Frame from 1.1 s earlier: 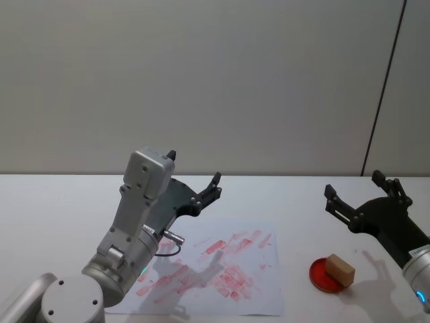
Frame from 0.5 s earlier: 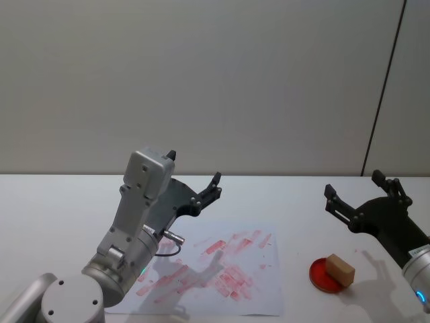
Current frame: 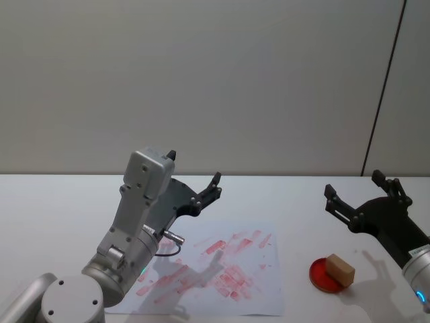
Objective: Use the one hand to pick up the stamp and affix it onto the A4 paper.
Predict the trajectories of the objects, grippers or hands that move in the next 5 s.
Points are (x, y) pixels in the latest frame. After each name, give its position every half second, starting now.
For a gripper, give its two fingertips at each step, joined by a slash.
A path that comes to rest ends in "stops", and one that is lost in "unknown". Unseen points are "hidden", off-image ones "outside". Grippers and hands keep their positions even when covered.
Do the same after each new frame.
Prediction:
wooden block stamp: (340, 271) (340, 271) (340, 271) (340, 271) (340, 271) (340, 271) (340, 272) (336, 274) (329, 262) (303, 245) (258, 242)
robot's right gripper: (330, 190)/(374, 175) (331, 193)/(376, 178) (343, 222)/(387, 205) (347, 263)/(389, 241) (334, 272)/(372, 249) (320, 275)/(356, 253) (317, 274)/(341, 258) (323, 270)/(332, 264) (320, 262)/(328, 257) (288, 225)/(296, 220) (242, 233)/(250, 227)

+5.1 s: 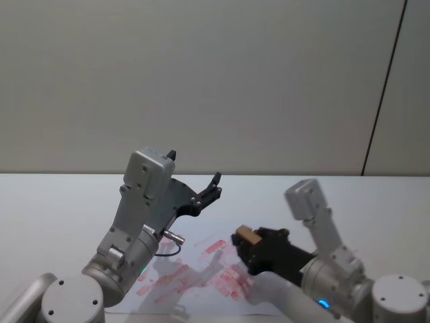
wooden block stamp: (249, 242) (240, 253) (232, 265) (227, 260) (224, 244) (276, 213) (330, 226) (332, 238) (335, 250) (337, 262) (335, 269)
robot's right gripper: (235, 239)/(242, 233) (214, 261)/(221, 255) (217, 268)/(224, 262) (218, 268)/(225, 261) (211, 237)/(218, 232) (266, 208)/(274, 204) (316, 221)/(324, 217) (335, 239)/(343, 235) (330, 255)/(338, 250) (323, 258)/(331, 253) (316, 261)/(333, 250)

